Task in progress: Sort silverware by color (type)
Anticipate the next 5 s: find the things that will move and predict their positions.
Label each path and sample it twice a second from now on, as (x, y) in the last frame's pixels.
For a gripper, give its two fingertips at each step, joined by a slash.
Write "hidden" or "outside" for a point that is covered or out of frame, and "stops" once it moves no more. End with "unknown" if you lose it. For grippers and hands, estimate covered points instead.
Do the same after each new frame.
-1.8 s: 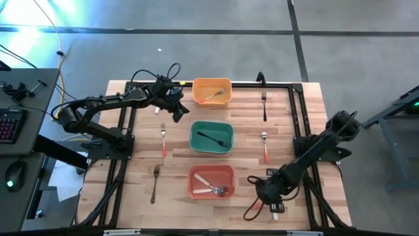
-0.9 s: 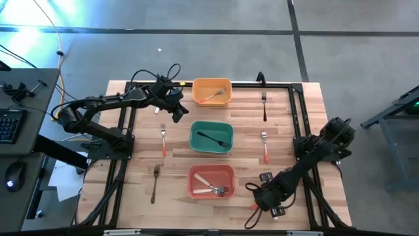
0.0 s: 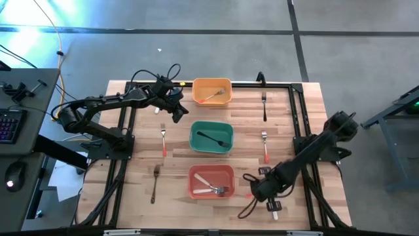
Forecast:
orange-handled spoon: (262, 187) (257, 149) (234, 93) (221, 88) (214, 89) (212, 90) stops
robot's left gripper: (188, 112)/(188, 112) (188, 111)/(188, 111) (189, 109)/(189, 109) (189, 108)/(189, 108) (188, 107)/(188, 107) (188, 106)/(188, 106) (188, 106)/(188, 106) (187, 103)/(187, 103) (179, 96)/(179, 96) (176, 101)/(176, 101) (170, 96)/(171, 99)
robot's right gripper: (264, 195)/(264, 195) (258, 157)/(258, 157) (237, 97)/(237, 97) (220, 88)/(220, 88) (213, 89)/(213, 89) (213, 93)/(213, 93) (212, 95)/(212, 94) (214, 91)/(216, 88) (205, 71)/(205, 71) (197, 76)/(197, 76) (235, 77)/(235, 77)

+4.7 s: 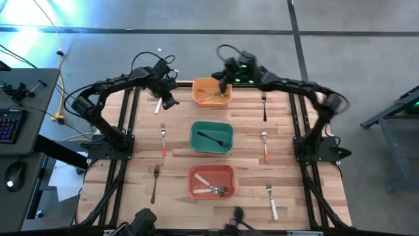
black fork: (164, 98) (164, 98) (164, 98) (163, 99) (162, 100) (165, 97) (176, 100) (197, 116) (214, 130) (216, 138) (213, 143)
robot's left gripper: (173, 100)/(173, 100) (168, 96)/(169, 99) (167, 95)/(168, 98) (167, 97)/(168, 100) (164, 100)/(164, 103) (166, 96)/(166, 96) (179, 96)/(179, 96) (202, 117)/(202, 117) (216, 129)/(216, 129) (216, 139)/(216, 139) (216, 137)/(218, 139)
robot's right gripper: (211, 76)/(211, 76) (246, 77)/(246, 77) (251, 79)/(251, 79) (251, 80)/(251, 80) (251, 80)/(251, 80) (251, 80)/(251, 80) (251, 82)/(251, 82) (251, 83)/(251, 83) (252, 85)/(252, 85) stops

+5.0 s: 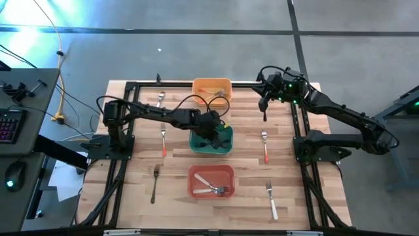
white-handled spoon: (158, 105) (158, 105) (158, 105) (158, 105) (158, 105) (158, 105) (158, 105) (159, 105) (161, 106) (167, 113) (180, 130)
robot's left gripper: (216, 137)/(218, 139) (217, 131)/(217, 131) (199, 126)/(199, 126) (183, 129)/(183, 129) (179, 118)/(179, 118) (161, 106)/(164, 106) (156, 102)/(161, 102) (156, 97)/(161, 98) (162, 103)/(163, 103) (167, 102)/(167, 102) (181, 129)/(181, 129)
robot's right gripper: (252, 88)/(252, 88) (252, 88)/(252, 88) (245, 98)/(245, 98) (238, 106)/(238, 106) (234, 101)/(234, 101) stops

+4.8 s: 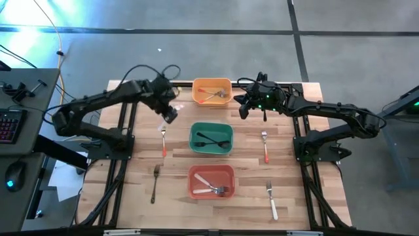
white-handled spoon: (170, 117) (194, 150) (207, 174) (207, 177) (207, 181) (208, 184) (211, 176) stops
robot's left gripper: (173, 115)/(173, 115) (196, 147)/(197, 147) (210, 171)/(210, 171) (211, 174)/(211, 174) (211, 177)/(211, 177) (211, 176)/(212, 178) (204, 158)/(204, 158) (203, 125)/(203, 125) (199, 119)/(199, 119) (197, 112)/(197, 112) (196, 108)/(196, 108)
robot's right gripper: (234, 98)/(234, 98) (233, 99)/(233, 99) (233, 100)/(233, 100) (233, 101)/(233, 101) (233, 100)/(233, 100) (233, 100)/(233, 100) (233, 101)/(233, 101) (246, 114)/(246, 114) (265, 137)/(268, 136) stops

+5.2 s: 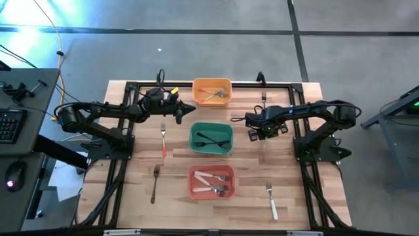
orange-handled fork: (264, 146) (263, 142) (260, 139) (252, 139) (246, 141) (246, 141) (246, 140) (239, 122) (226, 101) (217, 91) (215, 95)
robot's left gripper: (196, 108)/(196, 108) (196, 108)/(196, 108) (196, 108)/(196, 108) (193, 105)/(193, 105) (186, 106)/(186, 106) stops
robot's right gripper: (263, 138)/(268, 137) (259, 137)/(265, 136) (260, 138)/(262, 137) (245, 127)/(245, 127) (236, 108)/(236, 107) (241, 137)/(244, 133) (246, 138)/(247, 137) (240, 124)/(240, 124) (227, 99)/(227, 99) (220, 89)/(220, 89) (222, 97)/(223, 96)

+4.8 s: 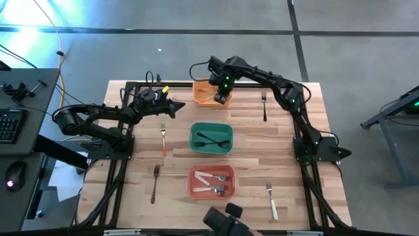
black fork: (264, 106) (264, 106) (264, 106) (264, 106) (264, 106) (263, 109) (260, 114) (250, 124) (232, 130) (223, 135) (217, 139)
robot's right gripper: (222, 95)/(222, 95) (219, 92)/(220, 90) (203, 75)/(203, 75) (223, 83)/(223, 83) (258, 101)/(259, 101) (263, 105)/(267, 105) (260, 113)/(261, 113) (250, 124)/(250, 124) (231, 129)/(231, 129) (212, 135)/(212, 135) (211, 139)/(211, 139)

